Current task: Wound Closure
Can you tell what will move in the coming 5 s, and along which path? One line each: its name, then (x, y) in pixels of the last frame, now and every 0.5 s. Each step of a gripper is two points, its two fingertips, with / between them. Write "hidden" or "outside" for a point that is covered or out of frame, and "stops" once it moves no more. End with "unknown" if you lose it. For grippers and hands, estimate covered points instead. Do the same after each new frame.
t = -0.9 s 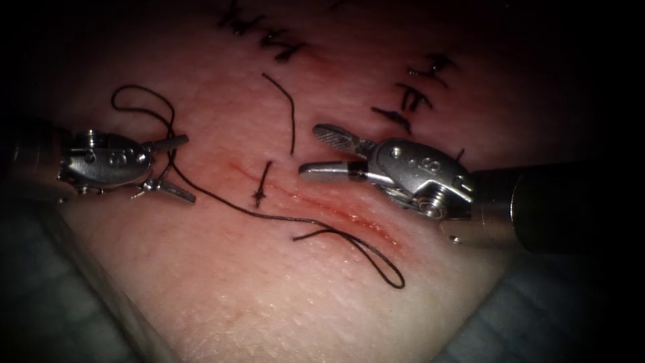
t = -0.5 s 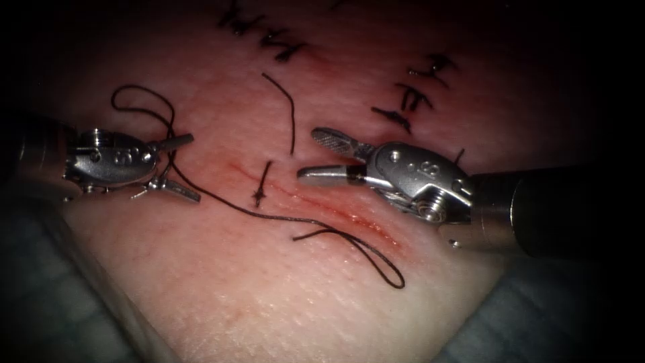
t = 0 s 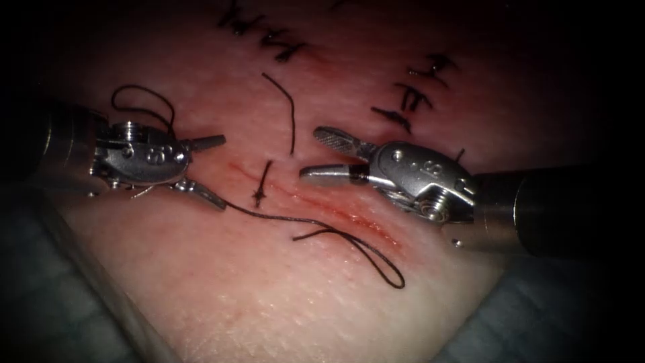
black suture thread: (256, 210) (256, 210) (256, 211) (256, 212) (255, 210) (261, 190) (274, 156) (289, 127) (296, 117) (297, 118) (304, 122)
curved suture needle: (162, 173) (162, 173) (162, 173) (162, 173) (162, 173) (162, 173) (163, 172) (164, 165) (166, 161) (166, 160) (174, 157)
left gripper: (225, 139)/(225, 206) (236, 166)/(227, 230) (246, 183)/(233, 244) (250, 195)/(238, 242) (243, 208)/(237, 227) (243, 187)/(240, 194) (250, 146)/(248, 156) (250, 103)/(249, 116) (244, 87)/(243, 100) (237, 90)/(236, 104) (242, 90)/(241, 105)
right gripper: (313, 132)/(299, 173) (316, 133)/(302, 174) (317, 136)/(303, 177) (318, 139)/(303, 182) (320, 142)/(305, 184) (322, 142)/(307, 185) (333, 130)/(319, 174) (348, 123)/(335, 173) (351, 117)/(338, 173) (346, 108)/(336, 165) (331, 110)/(323, 157)

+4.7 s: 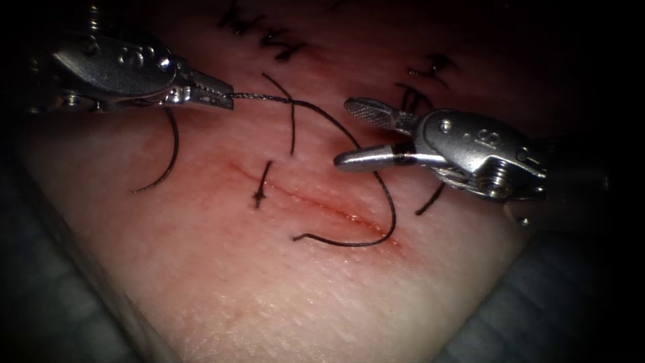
black suture thread: (297, 119) (308, 123) (319, 128) (327, 135) (325, 152) (324, 169) (318, 174) (303, 164) (289, 153) (289, 148) (288, 158)
curved suture needle: (166, 159) (179, 156) (191, 153) (201, 151) (202, 154) stops
left gripper: (234, 92)/(233, 106) (248, 90)/(246, 105) (262, 87)/(260, 104) (272, 90)/(270, 107) (266, 114)/(264, 129) (260, 138)/(258, 151) (263, 168)/(262, 180) (274, 182)/(272, 195) (273, 148)/(271, 162) (274, 124)/(272, 138) (272, 144)/(269, 156)
right gripper: (345, 104)/(335, 161) (322, 114)/(315, 154) (300, 124)/(296, 146) (280, 134)/(278, 142) (269, 141)/(267, 150) (258, 148)/(256, 158) (259, 139)/(256, 149) (273, 131)/(269, 139) (262, 156)/(257, 163) (239, 178)/(235, 186) (239, 188)/(235, 196)

